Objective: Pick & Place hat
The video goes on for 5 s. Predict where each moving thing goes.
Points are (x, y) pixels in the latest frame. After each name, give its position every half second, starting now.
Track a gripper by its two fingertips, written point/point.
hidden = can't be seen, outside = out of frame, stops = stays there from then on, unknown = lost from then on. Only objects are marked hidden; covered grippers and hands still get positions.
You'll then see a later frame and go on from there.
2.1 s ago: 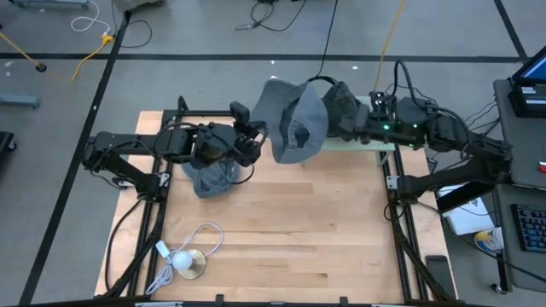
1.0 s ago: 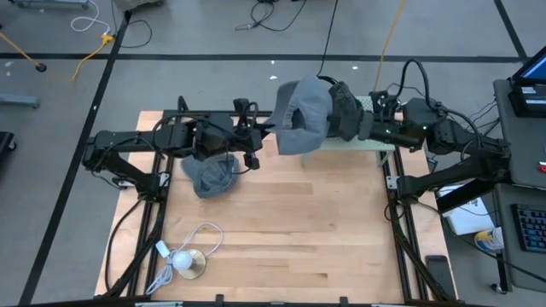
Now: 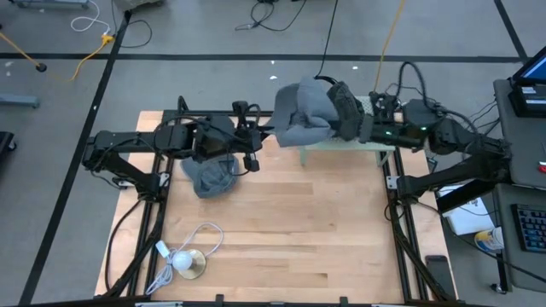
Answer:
blue-gray baseball cap: (302, 113) (332, 113) (363, 113) (377, 105) (387, 97) (394, 98) (398, 102) (398, 103) (399, 104) (395, 106) (373, 115)
robot's left gripper: (274, 128)/(274, 129) (268, 140)/(269, 146) (269, 148)/(270, 154) (269, 150)/(270, 155) (269, 149)/(270, 155) (269, 148)/(270, 154) (269, 148)/(270, 153) (270, 148)/(270, 154) (270, 150)/(271, 155) (270, 151)/(271, 157) (271, 154)/(271, 160)
robot's right gripper: (328, 123)/(328, 123) (359, 117)/(359, 118) (378, 107)/(378, 106) (386, 86)/(387, 85) (402, 77)/(403, 76) (398, 84)/(399, 83) (410, 81)/(411, 80) (403, 88)/(404, 87) (408, 89)/(409, 89) (407, 92)/(408, 92) (370, 101)/(371, 101)

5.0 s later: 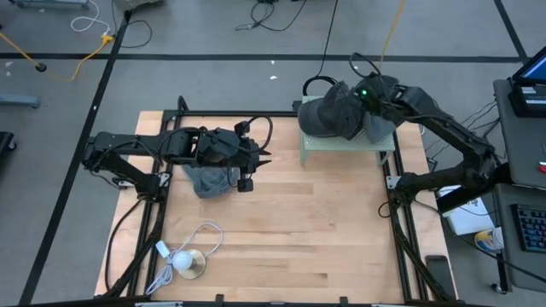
robot's left gripper: (271, 154)/(271, 160) (272, 158)/(272, 164) (274, 160)/(273, 166) (274, 159)/(274, 165) (274, 159)/(274, 165) (276, 162)/(275, 168) (276, 162)/(276, 168) (279, 164)/(278, 170) (280, 164)/(280, 170) (277, 158)/(278, 163) (260, 154)/(265, 159)
robot's right gripper: (370, 101)/(371, 101) (360, 94)/(361, 94) (356, 103)/(358, 103) (352, 102)/(358, 104) (352, 96)/(360, 99) (351, 93)/(358, 95) (354, 92)/(361, 94) (348, 99)/(354, 100) (350, 93)/(356, 94) (340, 97)/(344, 96) (332, 116)/(331, 112)

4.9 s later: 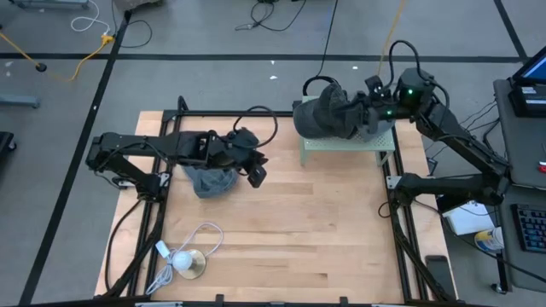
blue-gray baseball cap: (210, 171) (210, 171) (210, 171) (210, 171) (210, 171) (208, 173) (207, 176) (210, 177) (221, 167) (232, 147) (242, 127)
robot's left gripper: (264, 155)/(268, 159) (247, 146)/(253, 162) (231, 123)/(229, 141) (226, 122)/(220, 138) (223, 136)/(216, 149) (216, 149)/(210, 160) (206, 158)/(202, 166) (203, 162)/(203, 162) (210, 155)/(210, 155) (220, 132)/(220, 132) (232, 113)/(232, 113)
robot's right gripper: (333, 113)/(332, 110) (332, 119)/(330, 115) (332, 116)/(330, 112) (331, 115)/(330, 110) (323, 126)/(322, 122) (323, 127)/(322, 123) (323, 123)/(322, 119) (323, 121)/(322, 117) (324, 120)/(322, 117) (326, 119)/(322, 109) (327, 116)/(322, 111)

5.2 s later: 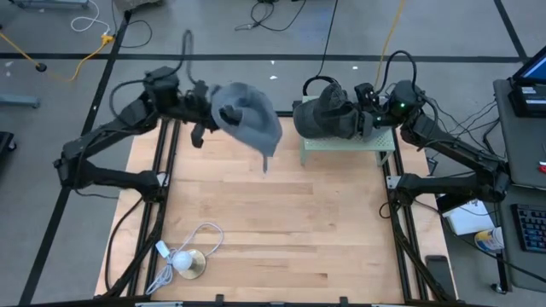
blue-gray baseball cap: (247, 119) (263, 127) (270, 137) (288, 154) (306, 163) (312, 164) (313, 162) (314, 160) (339, 131) (370, 96) (386, 66)
robot's left gripper: (240, 123)/(240, 123) (248, 132)/(248, 132) (249, 139)/(249, 139) (262, 150)/(262, 150) (284, 157)/(284, 157) (286, 158)/(286, 158) (285, 158)/(285, 158) (284, 155)/(284, 156) (272, 150)/(273, 158) (271, 155)/(271, 163) (271, 156)/(271, 163)
robot's right gripper: (326, 119)/(321, 114) (322, 115)/(318, 112) (327, 120)/(321, 125) (341, 131)/(332, 136) (341, 138)/(334, 144) (341, 141)/(334, 147) (337, 142)/(334, 145) (338, 140)/(337, 141) (365, 124)/(364, 124) (377, 89)/(378, 88) (395, 52)/(397, 51)

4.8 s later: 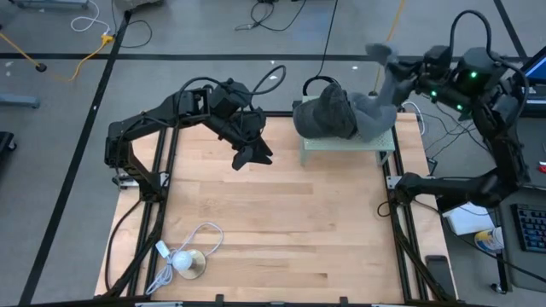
blue-gray baseball cap: (386, 73) (390, 57) (403, 58) (397, 70) (391, 82) (379, 95) (370, 103) (368, 106) stops
robot's right gripper: (387, 64)/(389, 63) (398, 49)/(400, 48) (409, 51)/(411, 49) (407, 64)/(409, 62) (412, 72)/(414, 71) (393, 83)/(395, 81) (370, 93)/(372, 92) (359, 104)/(361, 102) (355, 103)/(361, 98) (357, 91)/(366, 86) (372, 74)/(380, 73)

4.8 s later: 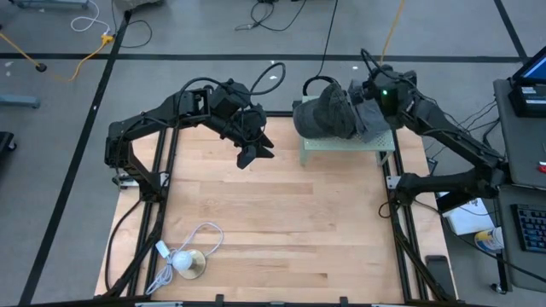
robot's left gripper: (272, 147)/(273, 156) (272, 147)/(273, 156) (272, 147)/(273, 156) (278, 143)/(278, 152) (286, 136)/(284, 147) (277, 120)/(275, 132) (234, 127)/(234, 139) (212, 138)/(212, 149) (217, 147)/(217, 157) (217, 153)/(218, 162) (215, 155)/(216, 164)
robot's right gripper: (371, 74)/(380, 71) (365, 83)/(373, 83) (359, 88)/(366, 87) (357, 73)/(365, 71) (317, 105)/(318, 98) (311, 138)/(310, 128) (321, 149)/(320, 139) (335, 160)/(335, 153) (338, 170)/(338, 164) (338, 168)/(339, 162) (342, 169)/(343, 163)

